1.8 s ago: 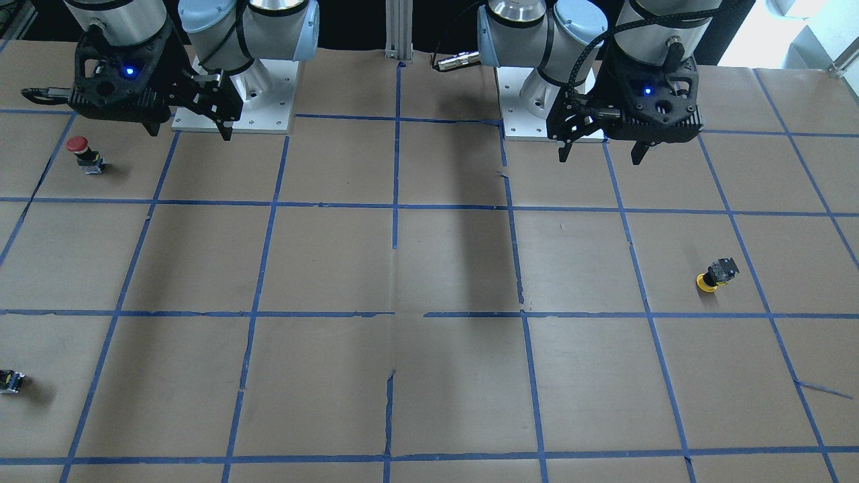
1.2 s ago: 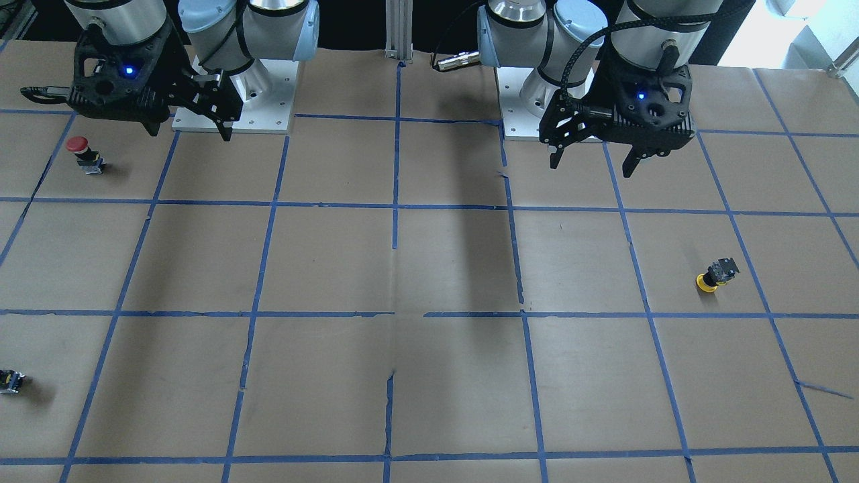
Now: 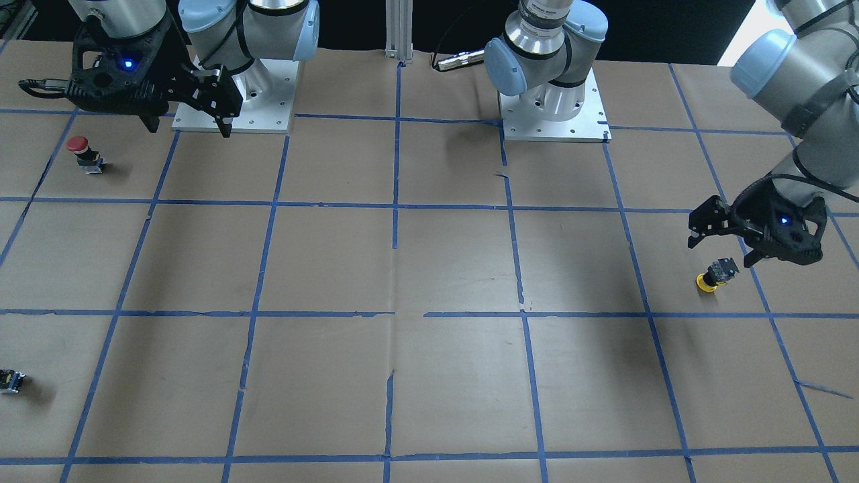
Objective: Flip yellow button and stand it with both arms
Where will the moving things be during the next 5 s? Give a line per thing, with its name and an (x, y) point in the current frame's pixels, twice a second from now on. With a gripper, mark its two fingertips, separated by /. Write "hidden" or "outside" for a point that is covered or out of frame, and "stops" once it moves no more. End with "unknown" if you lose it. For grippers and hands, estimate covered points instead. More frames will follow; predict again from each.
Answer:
yellow push button: (717, 275) (717, 275) (717, 275) (717, 275) (717, 275) (711, 273) (700, 271) (682, 265) (572, 222) (463, 179) (417, 154)
robot's left gripper: (739, 262)/(687, 244) (770, 273)/(719, 264) (757, 275)/(714, 275) (743, 275)/(706, 279) (736, 276)/(704, 281) (727, 276)/(709, 279) (717, 273)/(703, 275) (670, 256)/(656, 255) (590, 228)/(578, 223) (476, 185)/(469, 174) (419, 158)/(416, 143)
robot's right gripper: (225, 134)/(159, 129) (225, 133)/(160, 128) (224, 133)/(159, 128) (225, 134)/(159, 129) (223, 135)/(158, 130) (218, 139)/(153, 132) (217, 143)/(152, 135) (209, 152)/(147, 139) (223, 163)/(169, 146) (277, 183)/(245, 159) (307, 178)/(291, 144)

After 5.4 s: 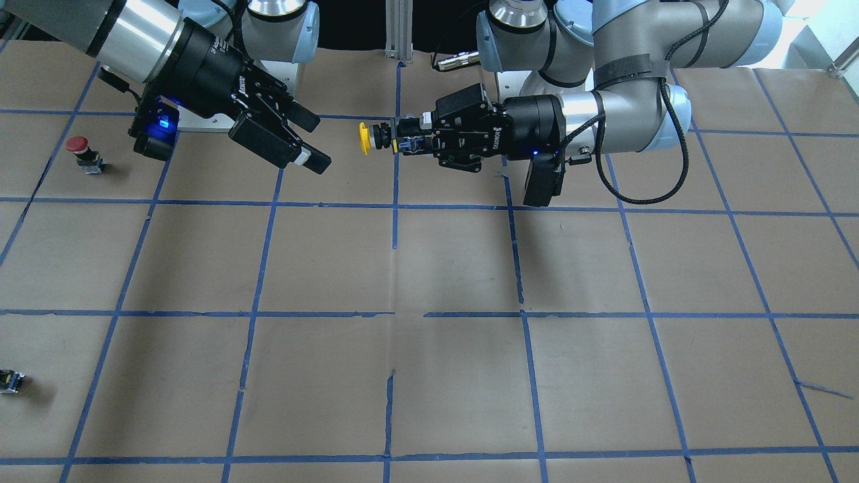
yellow push button: (388, 137) (386, 136) (384, 135) (382, 134) (380, 135) (378, 135) (341, 148) (262, 174) (188, 198) (129, 214) (71, 230)
robot's left gripper: (400, 145)/(398, 129) (398, 145)/(396, 128) (397, 144)/(395, 126) (396, 144)/(394, 126) (396, 144)/(394, 126) (401, 156)/(398, 122) (416, 163)/(410, 116) (458, 184)/(432, 145) (525, 202)/(482, 174) (593, 210)/(534, 189) (606, 199)/(542, 191)
robot's right gripper: (324, 165)/(315, 127) (352, 159)/(339, 120) (371, 153)/(357, 116) (373, 153)/(361, 121) (374, 146)/(368, 130) (371, 148)/(364, 131) (347, 164)/(340, 149) (272, 194)/(257, 183) (176, 204)/(155, 198) (95, 223)/(71, 221) (66, 235)/(39, 236)

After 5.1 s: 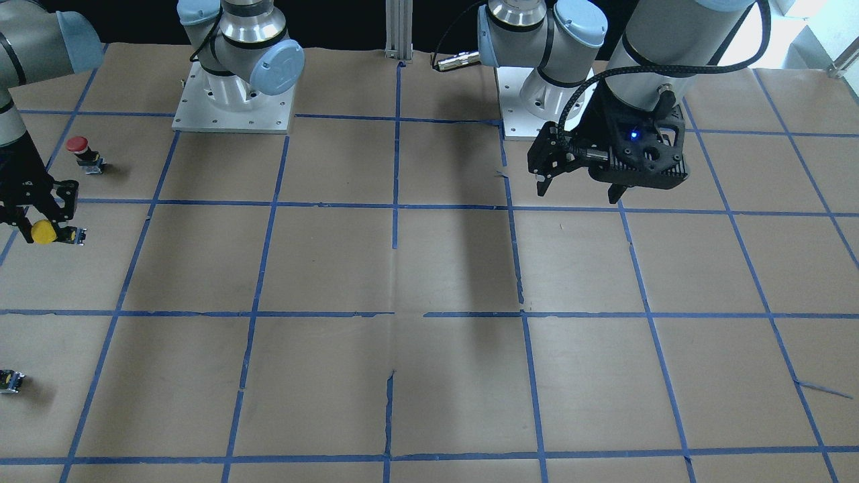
yellow push button: (56, 233) (55, 240) (55, 247) (54, 253) (53, 250) (53, 246) stops
robot's left gripper: (607, 199)/(542, 192) (611, 195)/(547, 190) (627, 178)/(561, 178) (616, 178)/(552, 176) stops
robot's right gripper: (64, 237)/(36, 238) (54, 246)/(27, 249) (45, 258)/(18, 261) (57, 256)/(31, 259) (60, 253)/(34, 256) (54, 249)/(28, 252) (63, 238)/(9, 242) (48, 223)/outside (41, 202)/outside (67, 174)/(6, 167) (163, 139)/(101, 127)

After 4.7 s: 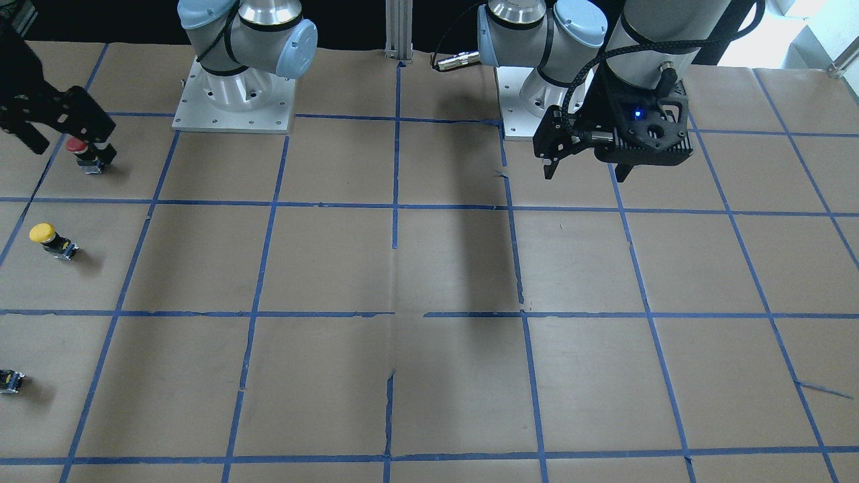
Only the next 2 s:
robot's right gripper: (106, 160)/(45, 151) (202, 134)/(138, 122) (230, 142)/(166, 131) (209, 147)/(146, 133) (208, 139)/(146, 124)

